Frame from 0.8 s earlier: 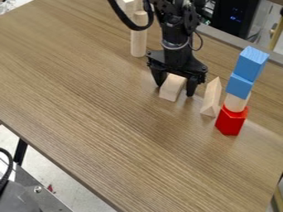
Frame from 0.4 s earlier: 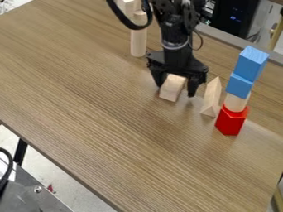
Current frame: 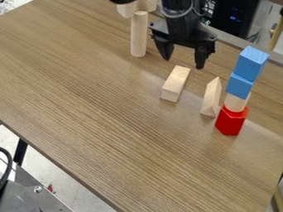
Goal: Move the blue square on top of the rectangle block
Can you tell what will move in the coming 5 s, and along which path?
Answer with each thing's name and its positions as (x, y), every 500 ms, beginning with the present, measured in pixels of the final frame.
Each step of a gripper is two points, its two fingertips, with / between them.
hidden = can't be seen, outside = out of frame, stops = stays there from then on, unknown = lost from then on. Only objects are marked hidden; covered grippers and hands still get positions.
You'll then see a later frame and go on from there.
blue wooden cube: (251, 64) (251, 64) (251, 64) (251, 64) (251, 64) (250, 61) (245, 50) (240, 38) (226, 37) (199, 54) (180, 66)
black robot gripper: (167, 60)/(199, 68) (170, 33)/(205, 42) (192, 28)/(232, 39) (216, 27)/(260, 37) (236, 38)/(276, 52) (239, 46)/(276, 62) (234, 39)/(267, 52) (229, 32)/(258, 43) (215, 34)/(241, 44) (189, 50)/(213, 59) (170, 62)/(192, 71)

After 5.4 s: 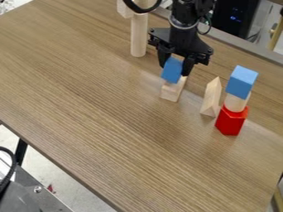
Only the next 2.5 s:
blue wooden cube: (172, 70) (173, 71) (173, 73) (174, 73) (174, 73) (178, 76)
black robot gripper: (163, 67)/(184, 75) (163, 69)/(185, 77) (163, 70)/(185, 78) (164, 70)/(186, 78) (165, 71)/(186, 79) (168, 74)/(190, 80)

